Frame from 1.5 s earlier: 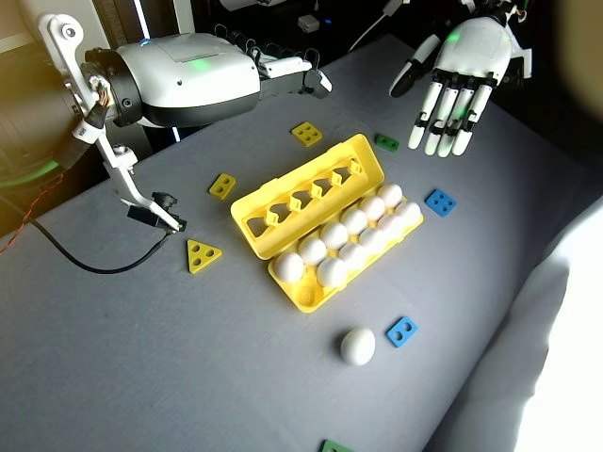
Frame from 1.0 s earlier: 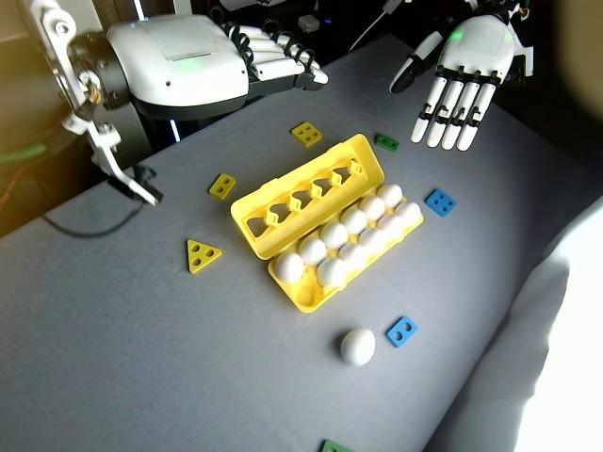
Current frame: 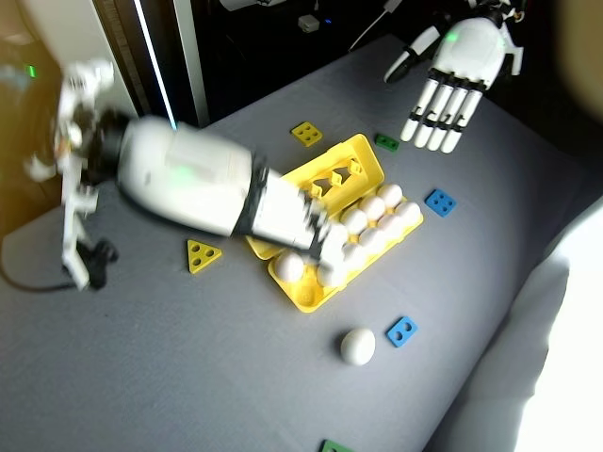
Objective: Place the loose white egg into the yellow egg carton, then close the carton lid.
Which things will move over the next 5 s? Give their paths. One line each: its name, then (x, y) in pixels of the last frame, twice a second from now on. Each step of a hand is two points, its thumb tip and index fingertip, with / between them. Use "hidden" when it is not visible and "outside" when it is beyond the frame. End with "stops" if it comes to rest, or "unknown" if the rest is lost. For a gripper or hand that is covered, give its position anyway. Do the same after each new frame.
left robot hand: (259, 200)/(324, 234) (288, 245)/(354, 279) (318, 290)/(383, 323) (344, 328)/(411, 360) (360, 338)/(429, 372) (376, 348)/(447, 384) (381, 349)/(447, 380) (367, 348)/(429, 379) (364, 344)/(422, 367) (359, 342)/(414, 362) (354, 341)/(406, 359)
right robot hand: (387, 80)/(405, 138) (386, 75)/(402, 135) (384, 71)/(400, 132) (381, 67)/(395, 130) (373, 67)/(383, 131) (364, 68)/(371, 132) (360, 66)/(365, 132) (355, 65)/(360, 131) stops

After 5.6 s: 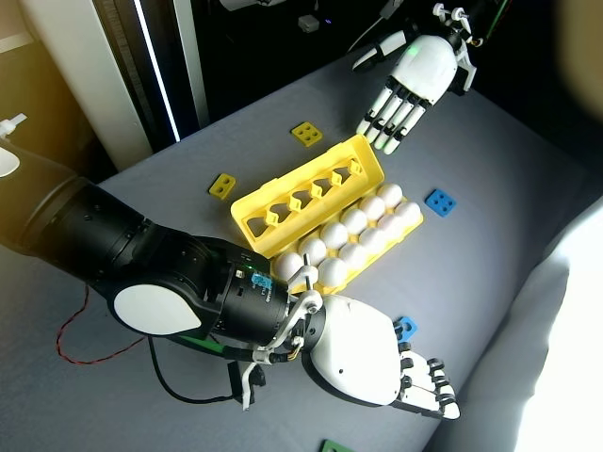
left robot hand: (349, 339)/(397, 356) (354, 325)/(398, 338) (346, 322)/(389, 330) (349, 329)/(391, 337) (354, 331)/(396, 338) (351, 336)/(388, 343) (347, 337)/(383, 344) (344, 339)/(379, 347) (343, 339)/(377, 347) (343, 337)/(377, 344) (342, 334)/(376, 340)

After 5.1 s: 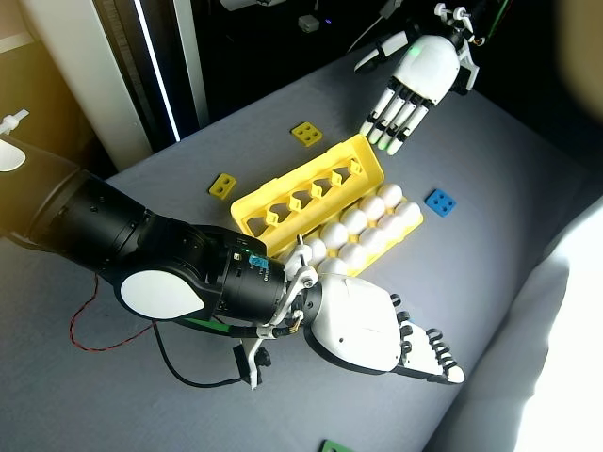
left robot hand: (342, 333)/(376, 339) (341, 335)/(374, 341) (339, 335)/(373, 343) (336, 336)/(370, 344) (330, 339)/(365, 347) (331, 318)/(368, 326) (327, 303)/(364, 312) (314, 298)/(350, 308) (302, 292)/(335, 304) (298, 291)/(331, 304) (295, 291)/(328, 304)

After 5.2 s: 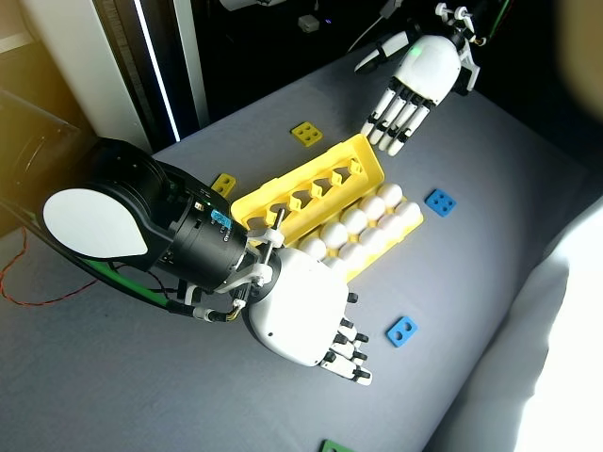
yellow egg carton: (327, 223) (327, 223) (327, 223) (327, 223) (327, 223) (327, 223) (327, 223) (329, 225) (338, 231) (347, 238) (351, 240)
left robot hand: (294, 291)/(327, 304) (293, 289)/(333, 306) (291, 284)/(342, 309) (286, 269)/(366, 317) (282, 249)/(374, 324) (243, 185)/(356, 247) (228, 192)/(322, 251) (225, 202)/(308, 257) (221, 192)/(307, 248) (217, 182)/(306, 239) (213, 174)/(303, 232)
right robot hand: (357, 71)/(364, 134) (357, 71)/(364, 134) (357, 70)/(364, 134) (355, 69)/(363, 134) (357, 71)/(363, 134) (350, 75)/(355, 137) (341, 80)/(342, 142) (336, 83)/(337, 146) (339, 90)/(343, 153) (343, 96)/(349, 161) (367, 84)/(388, 150)

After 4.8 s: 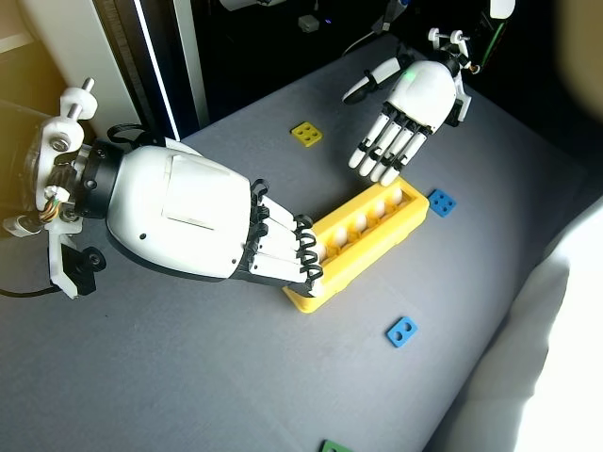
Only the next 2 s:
right robot hand: (345, 100)/(352, 166) (380, 57)/(402, 123) (381, 33)/(396, 96) (378, 40)/(391, 103) (374, 46)/(386, 111)

